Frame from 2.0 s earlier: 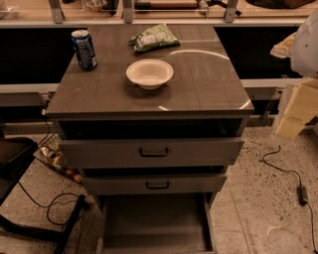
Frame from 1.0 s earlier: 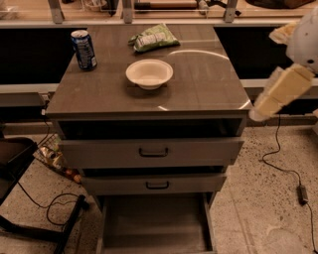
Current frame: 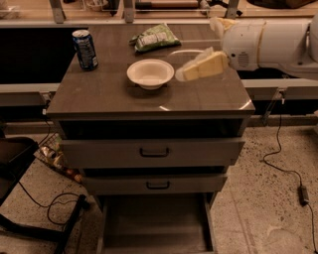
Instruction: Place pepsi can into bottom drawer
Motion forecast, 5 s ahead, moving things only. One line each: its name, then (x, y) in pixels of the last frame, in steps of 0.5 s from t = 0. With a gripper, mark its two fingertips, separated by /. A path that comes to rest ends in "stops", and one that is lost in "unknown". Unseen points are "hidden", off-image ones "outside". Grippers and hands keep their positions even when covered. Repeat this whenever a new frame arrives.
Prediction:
robot gripper: (178, 75)/(212, 22) (171, 73)/(205, 20) (148, 63)/(180, 21) (116, 48)/(145, 23) (90, 40)/(118, 23) (77, 42)/(103, 28) (74, 43)/(98, 29) (75, 43)/(97, 29) (79, 43)/(99, 31) (77, 45)/(96, 32) (72, 47)/(88, 33)

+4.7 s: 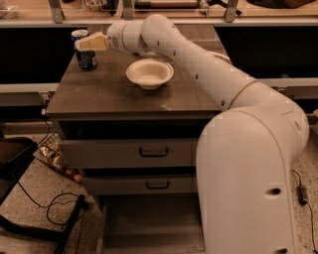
blue pepsi can: (84, 50) (84, 50) (84, 50) (85, 49) (85, 48) (85, 46) (85, 45) (88, 42) (99, 36) (109, 30) (121, 46)
robot gripper: (77, 45)/(94, 33) (70, 47)/(85, 33) (66, 48)/(81, 34) (66, 47)/(79, 35) (70, 43)/(78, 36) (70, 42)/(78, 34) (70, 40)/(78, 33) (73, 37)/(81, 30) (83, 30)/(92, 24) (93, 24)/(103, 17) (104, 40)/(115, 31)

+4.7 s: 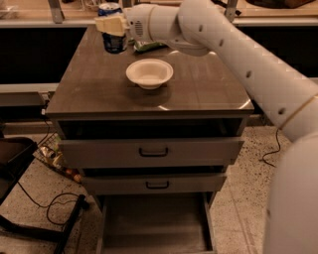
blue pepsi can: (113, 28) (125, 54) (138, 80) (151, 107) (163, 138) (165, 142) (173, 158) (180, 185) (181, 210) (178, 218) (170, 215)
robot gripper: (96, 22)/(106, 15) (108, 49)/(119, 39) (121, 76)/(131, 64) (134, 105)/(144, 91) (146, 136)/(156, 122) (148, 141)/(157, 126) (158, 157)/(166, 143) (167, 186)/(175, 171) (169, 210)/(176, 195) (167, 218)/(173, 204) (161, 216)/(166, 203)

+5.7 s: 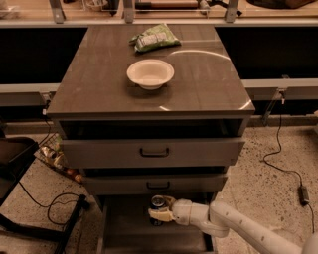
blue pepsi can: (158, 211) (159, 213) (160, 214) (168, 217) (177, 217) (180, 220) (177, 223) (175, 226) (172, 230) stops
robot gripper: (149, 212)/(154, 199) (151, 215)/(155, 202) (153, 216)/(157, 204) (160, 219)/(165, 206) (170, 221)/(173, 208) (173, 225)/(175, 211) (171, 231)/(172, 215) (169, 234)/(169, 219) (166, 238)/(166, 222) stops

